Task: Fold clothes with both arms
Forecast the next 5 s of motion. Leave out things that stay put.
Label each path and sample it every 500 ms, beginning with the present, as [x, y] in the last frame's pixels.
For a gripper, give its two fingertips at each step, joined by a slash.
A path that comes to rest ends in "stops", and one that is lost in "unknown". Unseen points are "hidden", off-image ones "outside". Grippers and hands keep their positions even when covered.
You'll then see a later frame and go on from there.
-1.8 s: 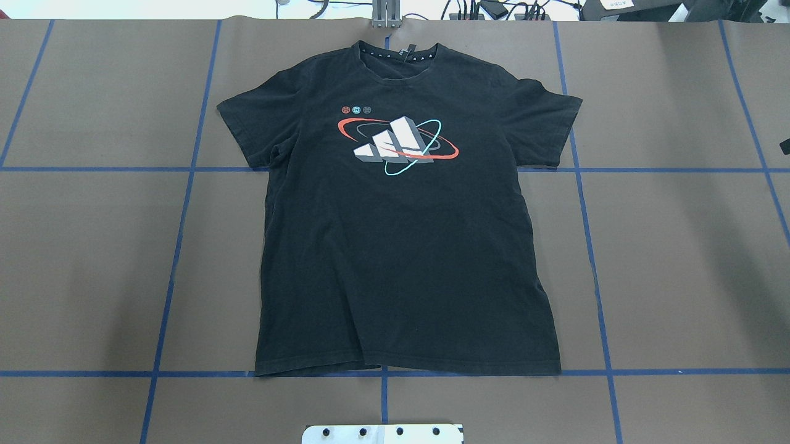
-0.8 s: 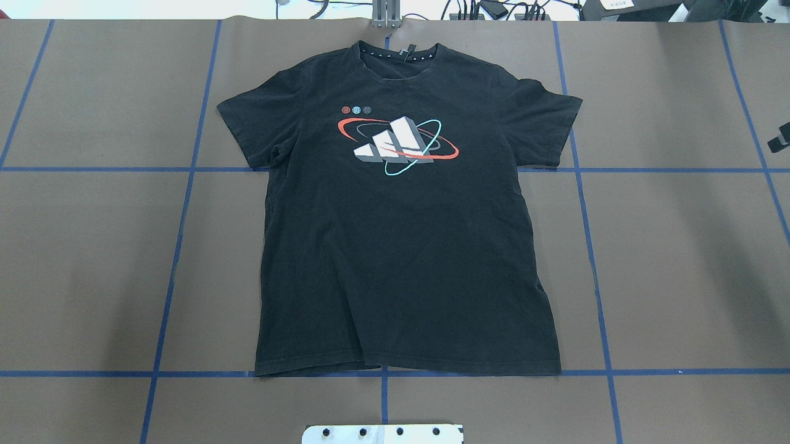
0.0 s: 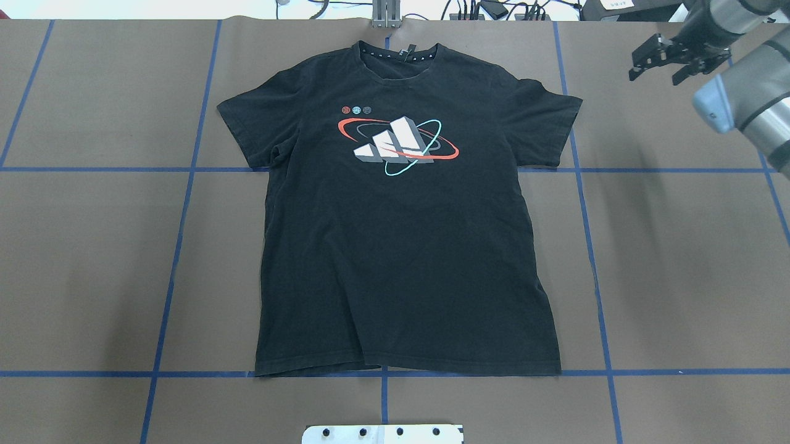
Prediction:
robot's left gripper: outside outside outside outside outside outside outside outside outside outside/[32, 105] [73, 68]/[112, 73]
robot's right gripper: [630, 78]/[670, 82] [586, 82]/[625, 87] [571, 99]/[604, 100] [565, 98]/[595, 99] [564, 102]/[591, 103] [568, 105]/[583, 105] [580, 98]/[580, 98] [581, 98]/[581, 98] [512, 102]/[513, 103] [461, 101]/[461, 101] [447, 106]/[449, 106]

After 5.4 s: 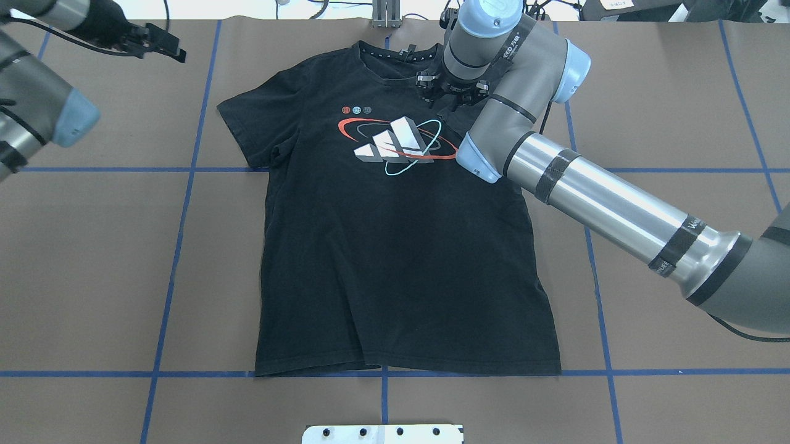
robot's left gripper: [144, 55]/[182, 60] [180, 64]/[216, 68] [199, 79]/[232, 83] [213, 97]/[240, 101] [208, 103]/[232, 107] [207, 106]/[229, 109] [209, 106]/[231, 109] [213, 106]/[234, 108] [215, 107]/[233, 110] [225, 109]/[226, 109] [239, 97]/[240, 97]
robot's right gripper: [432, 105]/[450, 107] [411, 97]/[453, 104] [470, 127]/[512, 135] [488, 136]/[530, 145] [489, 137]/[531, 145] [489, 137]/[531, 145] [489, 137]/[532, 145] [491, 135]/[534, 143] stops

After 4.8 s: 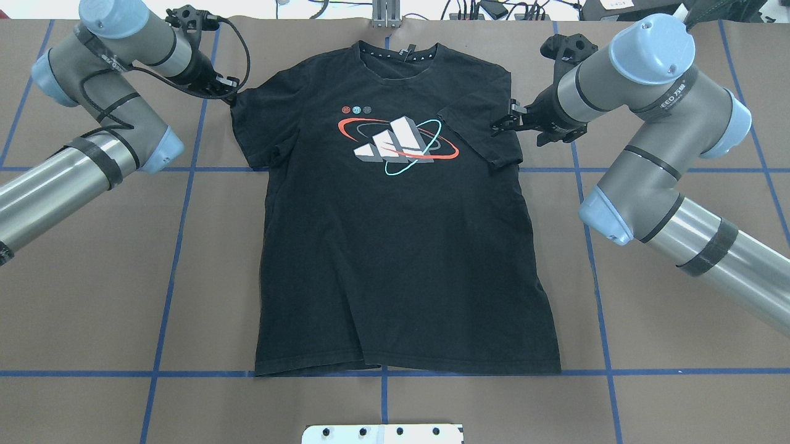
robot's left gripper: [233, 103]/[234, 103] [252, 88]/[252, 88] [295, 87]/[295, 87] [322, 78]/[323, 78] [333, 74]/[333, 74] [332, 73]/[350, 68] [323, 84]/[364, 68] [266, 119]/[305, 103] [254, 126]/[293, 111] stops
robot's right gripper: [493, 133]/[536, 142] [496, 129]/[539, 138] [500, 128]/[543, 137] [503, 130]/[545, 139] [503, 130]/[546, 140] [504, 130]/[546, 139] [510, 132]/[553, 143] [540, 159]/[579, 184] [523, 238]/[560, 271] [518, 307]/[555, 339] [535, 322]/[570, 353]

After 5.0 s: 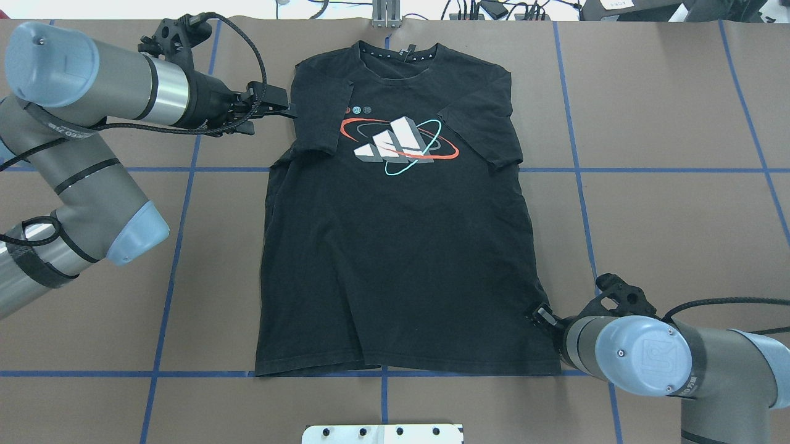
black printed T-shirt: [401, 220] [401, 220] [401, 220] [401, 220] [401, 220] [401, 220] [401, 220] [407, 224] [413, 232] stops
robot's left gripper: [255, 128]/[294, 113] [255, 128]/[294, 114] [255, 129]/[294, 114] [254, 130]/[293, 116] [252, 132]/[291, 117] [251, 131]/[290, 117] [260, 143]/[298, 127] [282, 221]/[323, 202] [259, 323]/[304, 303] [254, 381]/[297, 360] [261, 403]/[300, 384]
robot's right gripper: [535, 320]/[570, 351] [536, 337]/[570, 366] [541, 353]/[574, 380] [540, 362]/[568, 387] [544, 362]/[571, 386] [555, 373]/[555, 373] [559, 371]/[559, 371] [574, 377]/[574, 377] [586, 387]/[586, 387] stops

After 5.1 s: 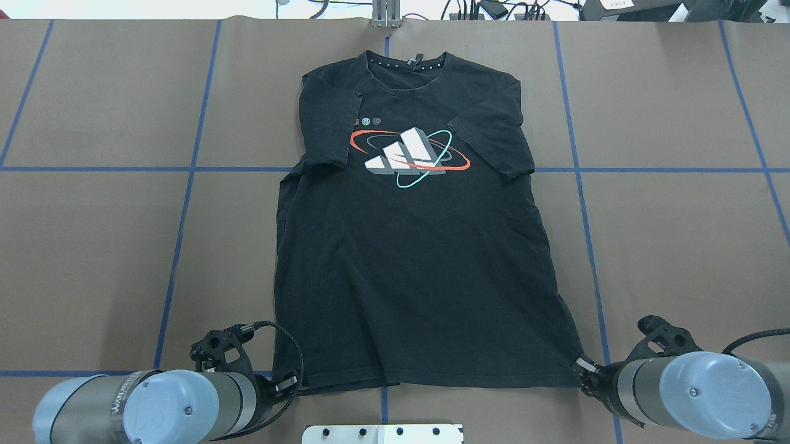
black printed T-shirt: [415, 233] [415, 233] [415, 233] [415, 233] [415, 233] [415, 235] [414, 243] [416, 243] [417, 221] [414, 182] [405, 167]
robot's left gripper: [262, 404]/[301, 386] [267, 399]/[300, 383] [267, 396]/[298, 382] [268, 398]/[296, 384] [283, 391]/[284, 390] [265, 382]/[266, 382] [252, 386]/[253, 385] [259, 373]/[260, 373] [278, 236]/[278, 235] [258, 145]/[259, 145] [254, 105]/[255, 105]
robot's right gripper: [588, 388]/[588, 389] [588, 388]/[589, 388] [590, 388]/[590, 388] [590, 388]/[590, 389] [590, 388]/[590, 389] [591, 388]/[591, 388] [597, 393]/[598, 393] [610, 406]/[611, 406] [588, 311]/[588, 311] [572, 191]/[572, 191] [556, 124]/[557, 125]

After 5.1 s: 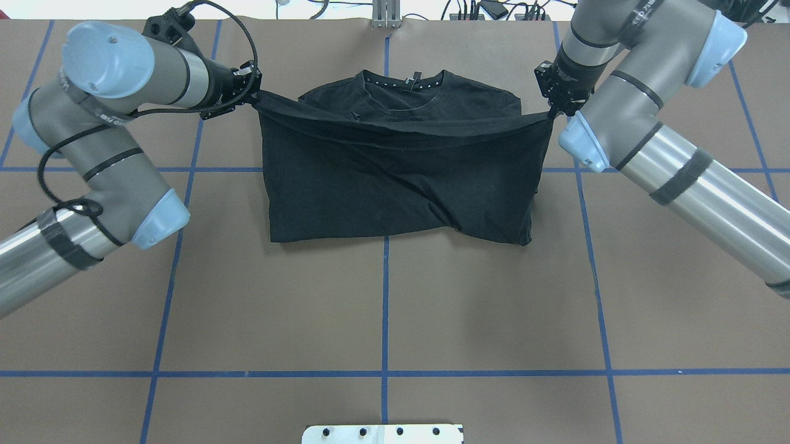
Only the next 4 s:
black printed T-shirt: [404, 164] [402, 156] [402, 155] [402, 155] [402, 155] [402, 155] [402, 155] [418, 190] [437, 236]
robot's left gripper: [255, 100]/[256, 99] [255, 85]/[264, 79] [251, 86]/[274, 68] [258, 78]/[282, 59] [255, 80]/[279, 60] [254, 80]/[278, 60] [252, 81]/[276, 62] [253, 83]/[277, 63] [261, 86]/[285, 66]
robot's right gripper: [554, 118]/[554, 118] [537, 103]/[538, 104] [510, 80]/[530, 97] [513, 125]/[542, 160] [513, 181]/[539, 219] [505, 207]/[529, 241] [509, 224]/[521, 240] [531, 245]/[531, 246] [519, 345]/[519, 345]

